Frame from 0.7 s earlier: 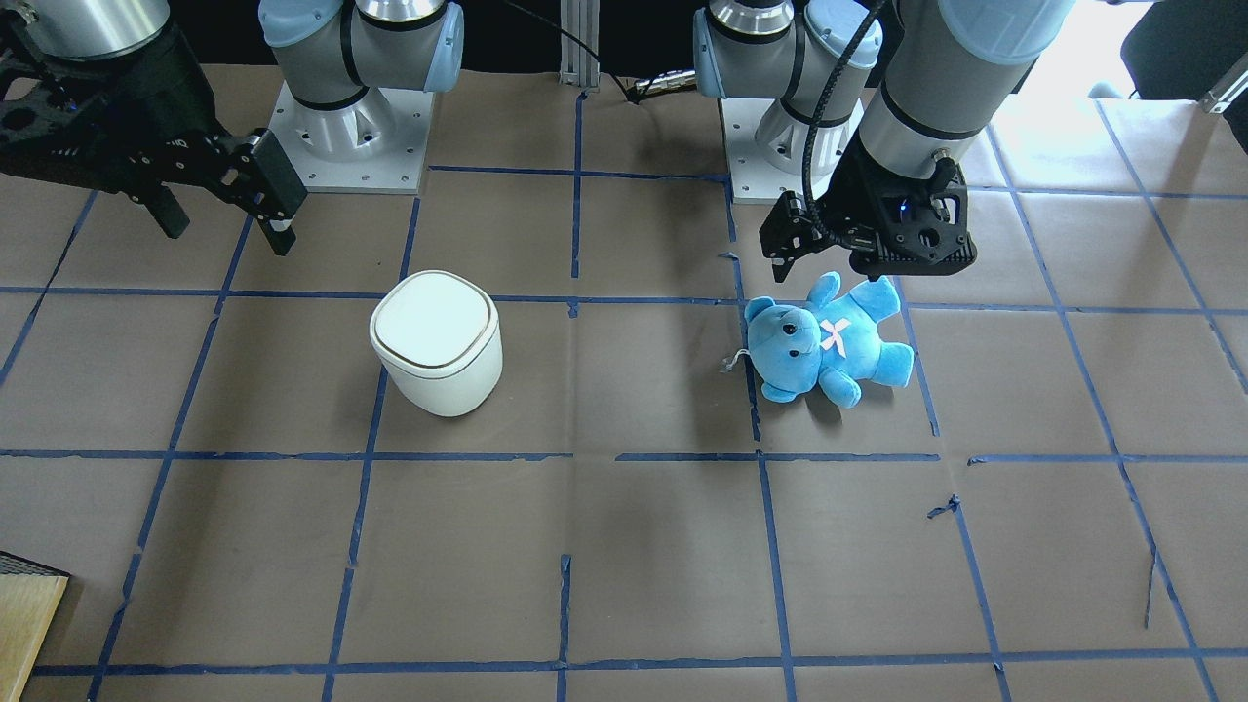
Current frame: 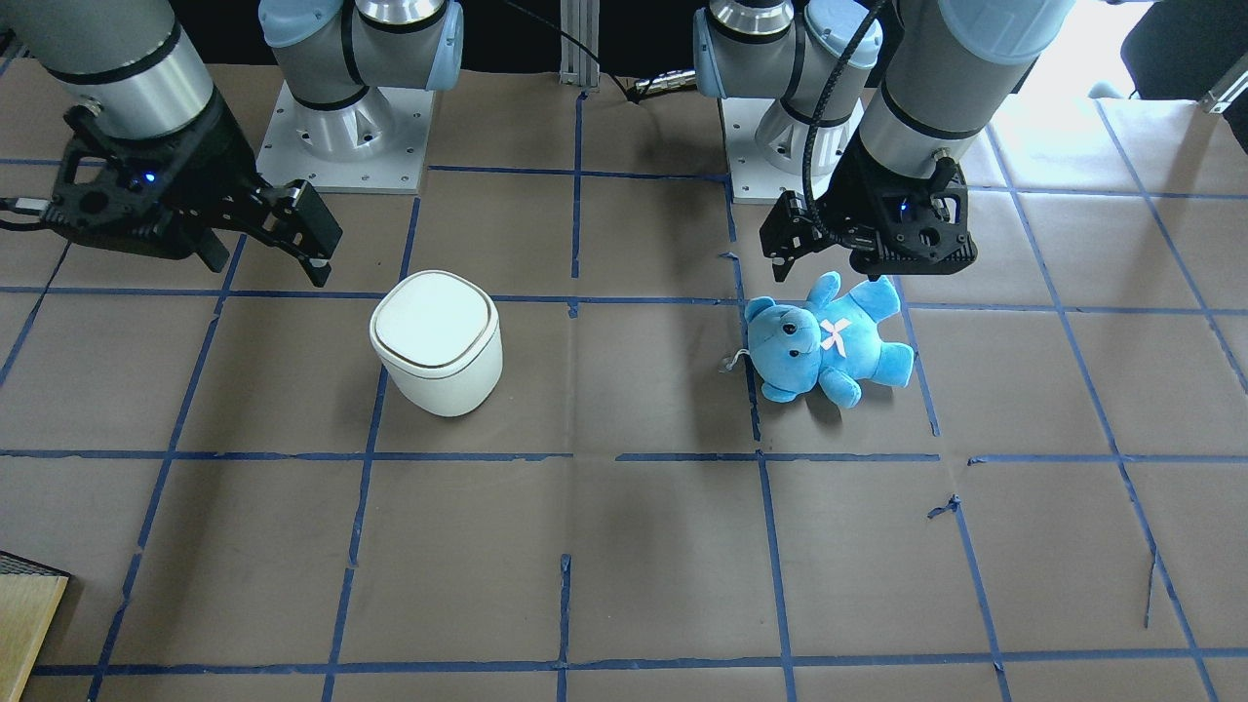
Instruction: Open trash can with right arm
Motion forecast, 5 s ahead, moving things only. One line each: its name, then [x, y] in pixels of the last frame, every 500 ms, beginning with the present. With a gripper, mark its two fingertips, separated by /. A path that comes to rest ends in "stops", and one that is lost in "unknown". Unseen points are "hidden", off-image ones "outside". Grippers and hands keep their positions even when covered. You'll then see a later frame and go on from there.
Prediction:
white trash can lid: [433, 318] [433, 318] [433, 318] [433, 318] [433, 318] [433, 318] [431, 316] [417, 300] [402, 284] stops
robot's right gripper: [319, 278]/[226, 263] [389, 328]/[302, 318] [412, 370]/[342, 360] [459, 345]/[444, 343] [475, 327]/[467, 326] [456, 330]/[449, 329] [457, 332]/[449, 331] [450, 332]/[441, 331] [417, 294]/[361, 285] [388, 233]/[296, 218] [335, 236]/[243, 219]

